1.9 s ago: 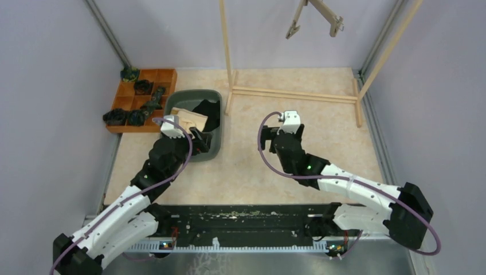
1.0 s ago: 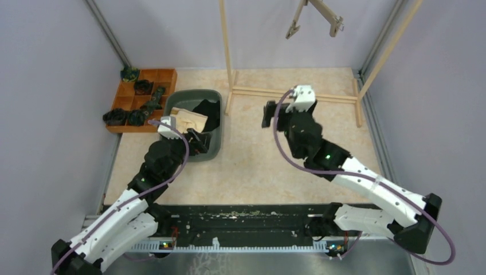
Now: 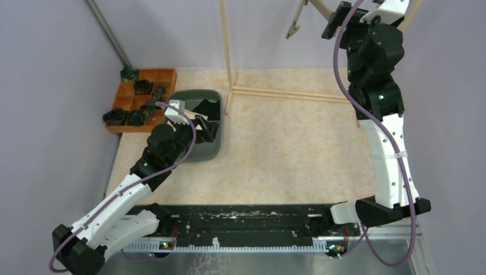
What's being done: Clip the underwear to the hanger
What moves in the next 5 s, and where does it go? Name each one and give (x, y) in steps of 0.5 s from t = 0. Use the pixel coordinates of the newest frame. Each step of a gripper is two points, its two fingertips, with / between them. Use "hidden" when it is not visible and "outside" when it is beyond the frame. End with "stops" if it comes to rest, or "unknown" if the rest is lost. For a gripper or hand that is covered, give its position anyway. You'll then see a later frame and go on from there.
wooden clip hanger: (323, 9) (323, 9) (323, 9) (323, 9) (323, 9) (323, 9) (324, 9) (325, 8) (326, 9) (323, 14) (316, 36)
wooden clip hanger: (299, 10) (299, 10) (299, 10) (299, 10) (299, 10) (299, 10) (299, 10) (295, 9) (283, 5) stops
robot's right gripper: (332, 14)/(365, 20) (329, 12)/(358, 15) (324, 12)/(350, 14) (325, 17)/(346, 18) (325, 21)/(340, 22) (327, 18)/(341, 19) (331, 18)/(338, 19) (336, 17)/(340, 17) (341, 21)/(344, 21) (335, 25)/(339, 26) (331, 38)/(334, 39)

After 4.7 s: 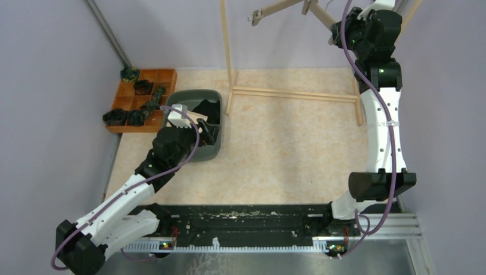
wooden clip hanger: (322, 16) (310, 53) (298, 91) (286, 117) (282, 121) (287, 118) stops
robot's left gripper: (201, 125)/(219, 126) (201, 125)/(219, 126) (201, 130)/(219, 130) (201, 133)/(219, 132) (196, 119)/(211, 114) (196, 122)/(207, 120) (198, 123)/(207, 121) (198, 121)/(206, 120) (200, 121)/(207, 121) (203, 123)/(204, 123) (202, 117)/(202, 117)
robot's right gripper: (334, 27)/(338, 27) (323, 61)/(326, 62) (303, 110)/(306, 111) (300, 133)/(301, 134) (289, 139)/(291, 140) (297, 137)/(298, 137) stops

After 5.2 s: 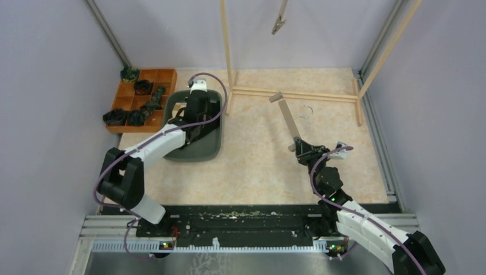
wooden clip hanger: (289, 118) (293, 120) (298, 122) (303, 125) (301, 126) (299, 126) (298, 125) (298, 124) (294, 125) (288, 124) (287, 117)
cream underwear: (189, 116) (197, 117) (206, 118) (214, 126) (216, 129) (216, 129) (216, 129) (216, 129) (217, 131) (221, 134) (230, 135)
black underwear: (204, 117) (199, 120) (194, 122) stops
robot's left gripper: (201, 108)/(201, 108) (224, 96)/(224, 96) (256, 120)/(256, 120) (264, 146)/(264, 146) (249, 151)/(261, 160) (242, 147)/(257, 154) (242, 149)/(255, 154) (243, 152)/(250, 154) (245, 153)/(245, 153) (251, 152)/(251, 152) (261, 142)/(261, 142)
robot's right gripper: (297, 138)/(299, 139) (304, 139)/(306, 140) (305, 141)/(307, 142) (309, 143)/(310, 144) (308, 144)/(309, 145) (306, 143)/(308, 144) (306, 142)/(308, 143) (306, 142)/(308, 143) (304, 140)/(305, 142) (298, 141)/(299, 142) (297, 138)/(298, 139)

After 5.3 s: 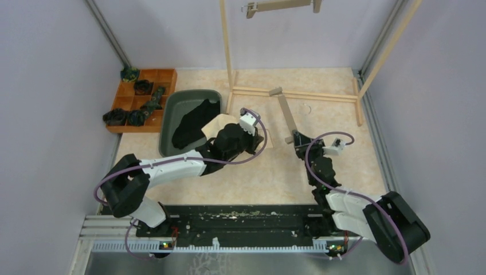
wooden clip hanger: (287, 113) (285, 110) (280, 109) stops
cream underwear: (235, 135) (240, 139) (244, 143) (245, 145) (247, 147) stops

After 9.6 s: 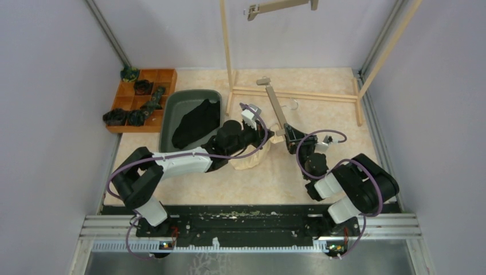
wooden clip hanger: (276, 106) (276, 107) (274, 109) (268, 121) (271, 123) (275, 135) (281, 149) (284, 157) stops
cream underwear: (252, 149) (252, 149) (252, 149) (252, 149) (253, 150) (255, 153) (257, 158) (258, 161) stops
robot's left gripper: (274, 133)/(274, 133) (274, 133)/(274, 133) (274, 133)/(274, 133) (274, 133)/(274, 133) (273, 136)/(273, 136) (270, 147)/(270, 147) (279, 167)/(287, 174) (256, 139)/(272, 145) (245, 137)/(261, 139) (240, 138)/(255, 139) (238, 139)/(253, 139)
robot's right gripper: (285, 125)/(285, 126) (285, 125)/(285, 127) (284, 125)/(284, 126) (284, 123)/(283, 129) (291, 125)/(288, 135) (308, 125)/(312, 136) (301, 131)/(315, 143) (292, 133)/(311, 141) (278, 132)/(297, 133) (272, 140)/(289, 138) (272, 140)/(284, 139)

